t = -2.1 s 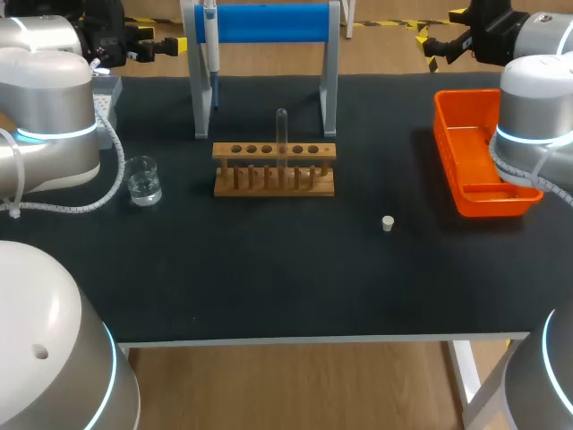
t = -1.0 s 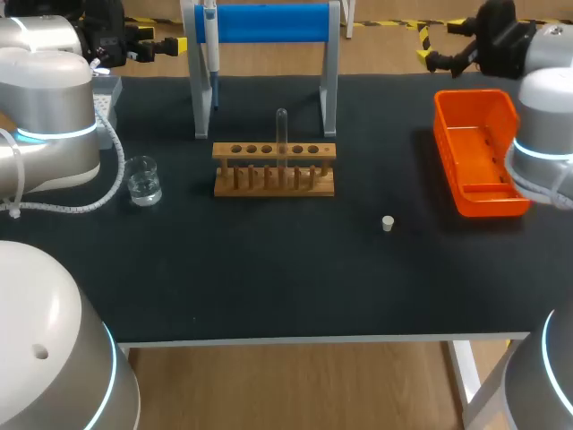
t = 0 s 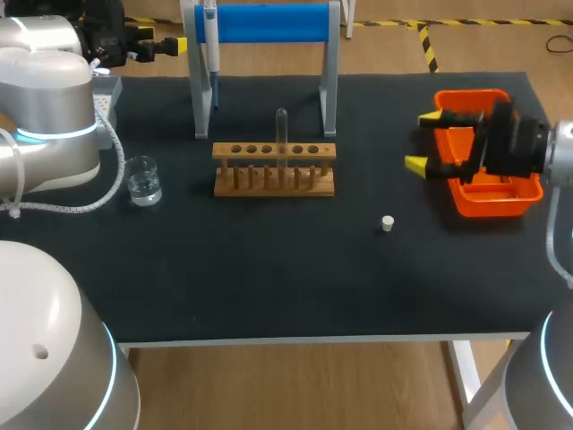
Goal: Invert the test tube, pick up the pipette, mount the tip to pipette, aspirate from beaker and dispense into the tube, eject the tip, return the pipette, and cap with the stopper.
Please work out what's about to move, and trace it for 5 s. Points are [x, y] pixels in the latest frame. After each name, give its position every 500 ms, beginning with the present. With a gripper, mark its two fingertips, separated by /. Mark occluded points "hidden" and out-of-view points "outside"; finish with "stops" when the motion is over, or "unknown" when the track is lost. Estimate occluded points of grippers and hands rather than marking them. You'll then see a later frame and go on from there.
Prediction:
robot's left gripper: [155, 32]/[184, 41] [155, 32]/[184, 41] [171, 54]/[200, 70] [199, 112]/[226, 137] [202, 130]/[229, 155] stops
robot's right gripper: [403, 159]/[414, 123] [394, 176]/[405, 138] [394, 176]/[405, 138] [394, 176]/[405, 138] [394, 176]/[404, 138] [383, 171]/[390, 132] [350, 153]/[350, 117] [317, 144]/[313, 111] [301, 143]/[295, 113] [288, 144]/[283, 114] [278, 145]/[273, 115]

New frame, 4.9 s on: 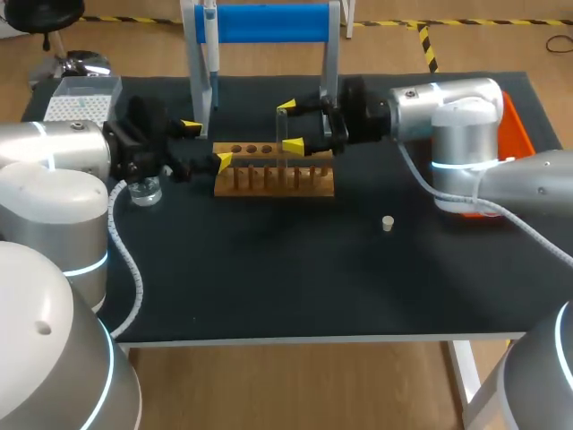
clear glass test tube: [282, 147] [282, 147] [282, 147] [282, 146] [282, 144] [282, 141] [281, 139] [280, 133] [279, 125] [282, 119] [289, 118]
robot's right gripper: [280, 144]/[275, 114] [273, 143]/[269, 115] [269, 137]/[266, 121] [270, 134]/[268, 123] [270, 132]/[269, 125] [270, 129]/[269, 122] [269, 124]/[269, 118] [266, 115]/[266, 109] [265, 108]/[265, 102] [266, 98]/[266, 91] [276, 95]/[276, 88]

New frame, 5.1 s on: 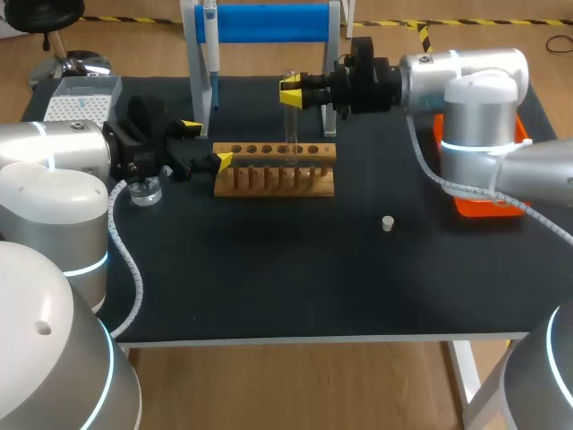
clear glass test tube: [291, 117] [292, 117] [297, 117] [302, 119] [305, 128] [309, 130] stops
robot's left gripper: [203, 129]/[230, 154] [203, 129]/[230, 154] [203, 129]/[230, 154] [203, 129]/[230, 154] [203, 129]/[230, 154] [203, 129]/[230, 154] [203, 129]/[230, 154] [203, 129]/[230, 154] [203, 129]/[230, 154] [216, 118]/[239, 154] [216, 118]/[234, 164]
robot's right gripper: [277, 95]/[276, 88] [277, 95]/[276, 88] [282, 86]/[282, 83] [287, 79]/[286, 82] [287, 94]/[287, 101] [292, 96]/[292, 104] [293, 101]/[292, 109] stops

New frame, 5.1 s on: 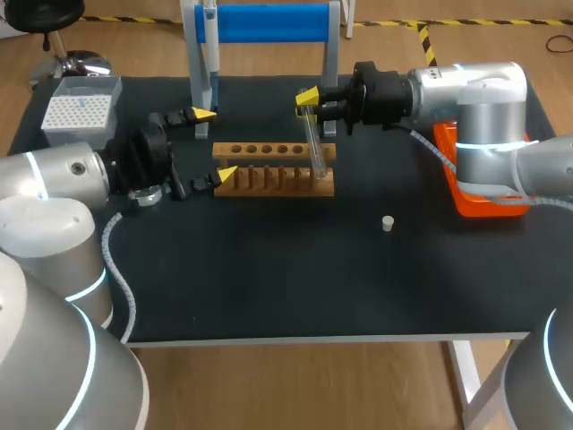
robot's left gripper: [216, 118]/[234, 165] [237, 116]/[248, 165] [259, 119]/[260, 161] [283, 121]/[282, 161] [307, 125]/[304, 164] [318, 127]/[314, 162] [326, 133]/[322, 161] [329, 139]/[326, 158] [328, 140]/[326, 158] [327, 147]/[326, 155] [326, 147]/[325, 155]
robot's right gripper: [293, 102]/[293, 111] [293, 102]/[293, 111] [293, 102]/[293, 111] [293, 102]/[293, 111] [293, 102]/[293, 111] [293, 102]/[293, 111] [293, 102]/[293, 111] [293, 102]/[293, 111] [293, 102]/[293, 111] [293, 102]/[293, 110] [294, 90]/[292, 122]

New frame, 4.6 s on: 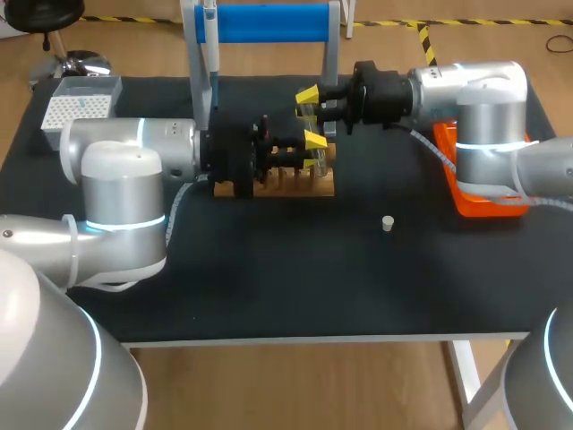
robot's right gripper: [293, 101]/[293, 112] [294, 88]/[292, 124] [294, 87]/[292, 124] [335, 92]/[328, 120] [366, 116]/[363, 129] [371, 138]/[376, 139] [372, 141]/[380, 141] [371, 149]/[379, 142] [362, 167]/[369, 145] [346, 176]/[357, 149] [335, 186]/[349, 158]

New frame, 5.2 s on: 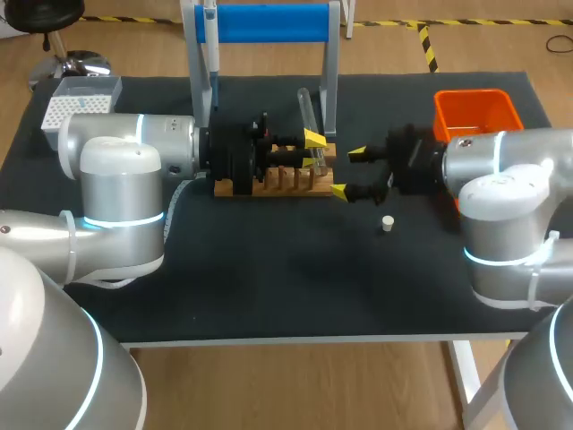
clear glass test tube: [312, 132] [312, 132] [312, 132] [305, 126] [299, 120] [299, 118] [300, 116] [283, 110] [286, 103] stops
robot's left gripper: [326, 147]/[325, 155] [326, 147]/[325, 155] [326, 147]/[325, 155] [325, 146]/[324, 155] [314, 121]/[314, 132] [312, 110]/[313, 122] [312, 109]/[313, 120] [290, 83]/[292, 91] [295, 70]/[297, 76] [296, 77]/[298, 84] [296, 77]/[298, 84]
robot's right gripper: [330, 188]/[346, 160] [320, 191]/[338, 162] [316, 193]/[335, 163] stops

